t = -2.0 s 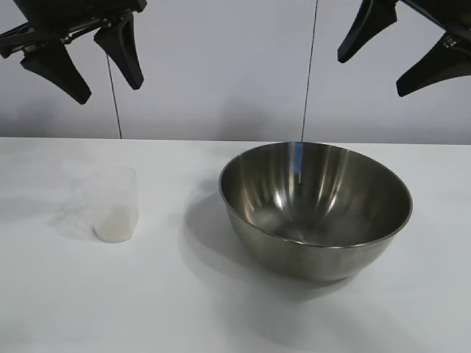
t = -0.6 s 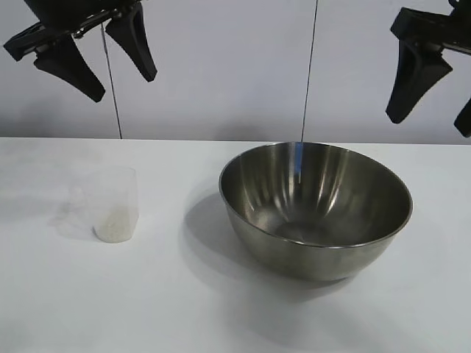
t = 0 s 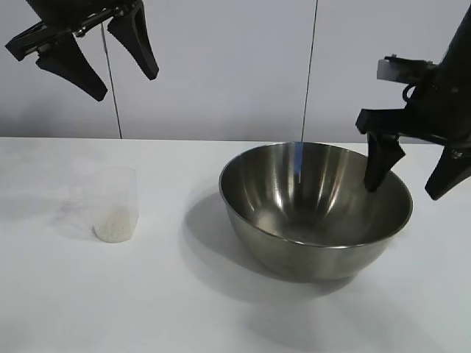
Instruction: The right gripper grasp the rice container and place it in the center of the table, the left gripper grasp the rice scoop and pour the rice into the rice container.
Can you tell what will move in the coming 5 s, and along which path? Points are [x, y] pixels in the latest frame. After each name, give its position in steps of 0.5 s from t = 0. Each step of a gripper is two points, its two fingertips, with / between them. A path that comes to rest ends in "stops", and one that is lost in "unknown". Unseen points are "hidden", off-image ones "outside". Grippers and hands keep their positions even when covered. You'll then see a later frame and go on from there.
stainless steel bowl: [316, 210] [314, 210] [284, 194] [254, 179] [243, 198] [236, 212] stops
left gripper: [102, 99]/[154, 78] [102, 99]/[154, 78] [102, 98]/[155, 76] [103, 96]/[155, 75] [101, 99]/[154, 78] [99, 102]/[152, 80] [99, 103]/[152, 81] [98, 104]/[152, 82] [99, 102]/[152, 81] [92, 84]/[143, 69] [35, 35]/[90, 24]
right gripper: [371, 190]/[433, 198] [368, 216]/[393, 218] [343, 202]/[365, 205] [320, 189]/[338, 194] [310, 202]/[328, 206] [311, 196]/[332, 200] [337, 141]/[372, 151] [364, 86]/[411, 102] [372, 71]/[421, 87] stops

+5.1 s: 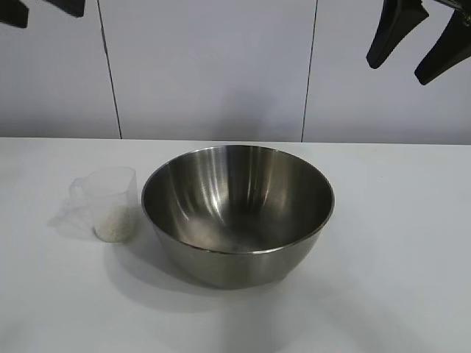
clear plastic rice scoop: [109, 203] [109, 203] [109, 203] [109, 203] [109, 203] [109, 203] [109, 204] [109, 205] [109, 206] [105, 157] [142, 117]
left gripper: [24, 26]/[80, 15] [30, 124]/[31, 107] [32, 174]/[35, 156] [52, 236]/[60, 217] [62, 233]/[67, 211] [71, 230]/[74, 205] [80, 227]/[79, 201] [86, 224]/[81, 199] [92, 222]/[83, 196] [87, 166]/[77, 143] [119, 118]/[117, 91]
right gripper: [372, 67]/[422, 83] [372, 67]/[422, 83] [372, 66]/[421, 82] [371, 64]/[419, 79] [371, 63]/[419, 78] [370, 62]/[418, 78] [370, 61]/[418, 77] [370, 60]/[418, 76] [370, 60]/[417, 76] stops

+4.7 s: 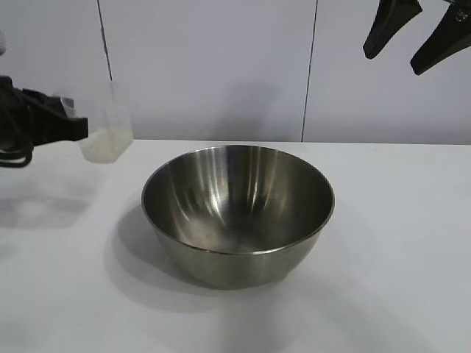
clear plastic rice scoop: [102, 121] [174, 114] [190, 112] [203, 114] [205, 118] [195, 111] [192, 99] [190, 92] hidden hidden [54, 65]
left gripper: [82, 126]/[72, 105] [148, 111]/[153, 80] [178, 91]/[191, 71] [200, 81]/[215, 69] [207, 82]/[219, 73] [204, 77]/[219, 67] [201, 63]/[215, 51] [199, 56]/[213, 43] outside outside [23, 56]/[28, 40]

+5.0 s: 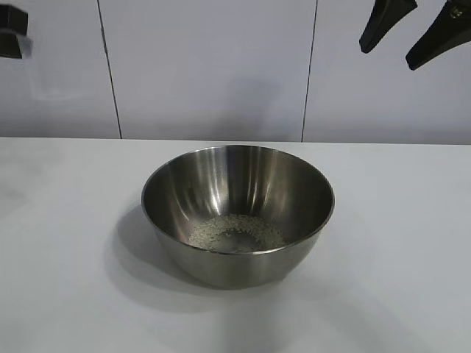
clear plastic rice scoop: [54, 65] [79, 152] [81, 203] [83, 205] [86, 207] stops
left gripper: [23, 56]/[28, 40] [53, 139]/[59, 130] [59, 185]/[69, 173] [60, 188]/[72, 177] [51, 196]/[63, 185] [38, 151]/[43, 139] [24, 102]/[38, 89] [9, 57]/[38, 42] [23, 41]/[63, 26] [82, 69]/[125, 57] [117, 86]/[162, 75]
right gripper: [364, 51]/[411, 68] [364, 51]/[411, 68] [364, 51]/[411, 68] [364, 51]/[411, 68] [364, 51]/[411, 68] [364, 51]/[411, 68] [362, 50]/[408, 68] [359, 49]/[405, 68] [355, 49]/[401, 70] [350, 50]/[396, 73] [347, 51]/[393, 74]

